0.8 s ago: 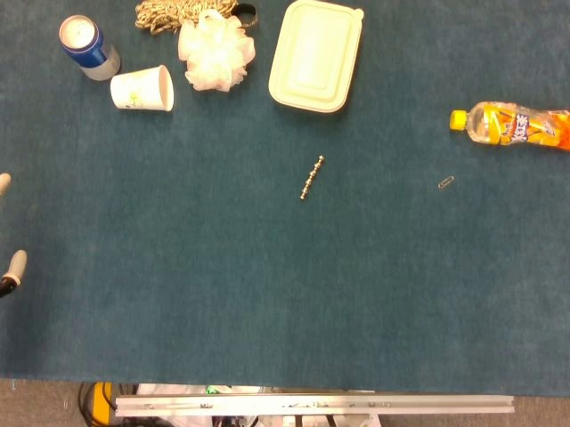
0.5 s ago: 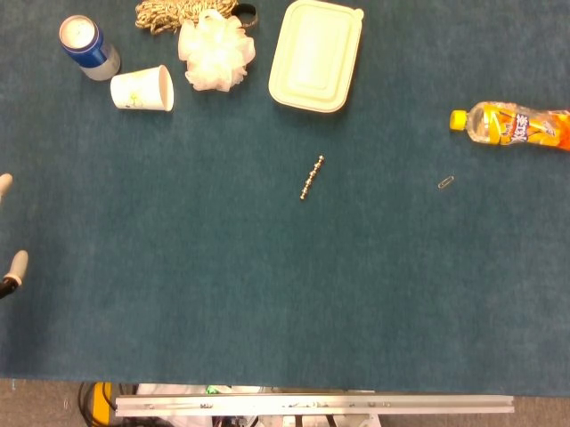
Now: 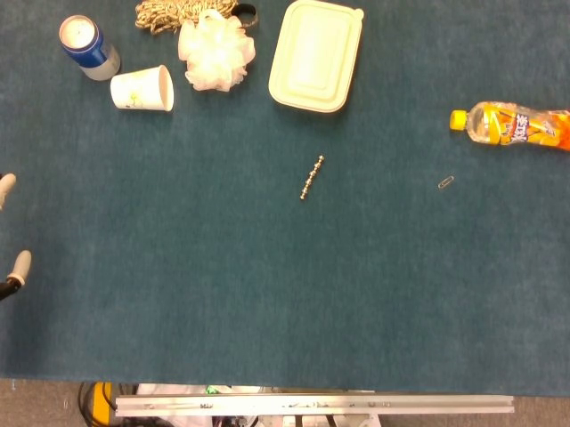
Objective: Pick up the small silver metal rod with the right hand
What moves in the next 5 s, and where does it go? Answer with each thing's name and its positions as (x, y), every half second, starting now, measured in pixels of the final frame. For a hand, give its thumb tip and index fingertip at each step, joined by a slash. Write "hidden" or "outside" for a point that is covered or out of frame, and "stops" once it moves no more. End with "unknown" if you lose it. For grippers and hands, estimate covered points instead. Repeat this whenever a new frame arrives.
small silver beaded metal rod: (312, 177) (312, 177) (312, 177) (312, 177) (312, 177) (312, 177) (312, 177) (312, 177) (312, 178) (317, 174) (369, 166)
left robot hand: (27, 253)/(12, 176) (25, 254)/(10, 178) (23, 254)/(5, 177) (18, 254)/(1, 179) (10, 253)/(0, 178) (3, 253)/(0, 179) (0, 254)/(0, 180) (0, 256)/(0, 181) outside outside (5, 259)/(0, 183)
right robot hand: outside (513, 229)/(491, 180) (439, 217)/(421, 195) (373, 210)/(353, 193) (339, 204)/(320, 192) (315, 200)/(298, 189) (309, 198)/(295, 188) (308, 197)/(296, 188) (308, 198)/(300, 191) (312, 194)/(307, 187) (368, 183)/(363, 174)

